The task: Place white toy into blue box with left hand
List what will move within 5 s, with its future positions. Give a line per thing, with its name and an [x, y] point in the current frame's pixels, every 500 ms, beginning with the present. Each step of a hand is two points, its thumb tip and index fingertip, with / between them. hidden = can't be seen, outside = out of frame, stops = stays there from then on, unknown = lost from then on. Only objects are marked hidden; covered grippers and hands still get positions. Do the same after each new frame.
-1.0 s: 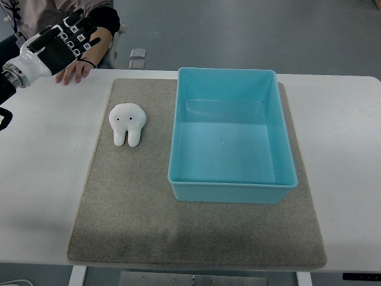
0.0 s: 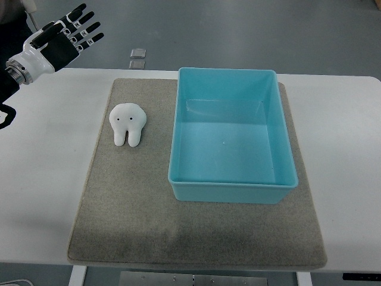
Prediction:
white tooth-shaped plush toy: [127, 123] [127, 123] [127, 123] [127, 123] [127, 123] [127, 123] [130, 123] [126, 122] [125, 121] [124, 113] [122, 87]
black and white robot hand: [81, 12]/[85, 5] [100, 43]/[98, 20] [102, 78]/[105, 36] [102, 93]/[110, 42] [117, 120]/[132, 72] [123, 130]/[140, 85] [132, 133]/[148, 92] [126, 133]/[141, 96] [125, 131]/[138, 102] [124, 121]/[134, 95] [121, 95]/[131, 65]

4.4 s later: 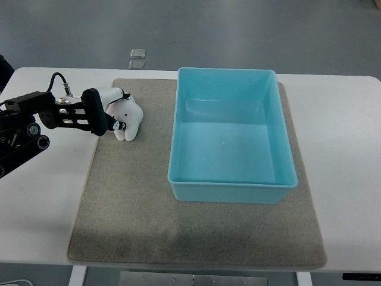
white tooth-shaped plush toy: [125, 119] [122, 93] [120, 66] [117, 41] [171, 69] [216, 100] [224, 138] [227, 166] stops
black and white robot hand: [125, 127]/[135, 101] [122, 101]/[132, 72] [119, 76]/[129, 42] [116, 50]/[126, 13] [169, 78]/[182, 44] [212, 105]/[230, 74] [217, 132]/[244, 96] [217, 130]/[247, 91] [192, 73]/[203, 28] [149, 36]/[149, 6] [119, 43]/[118, 25]

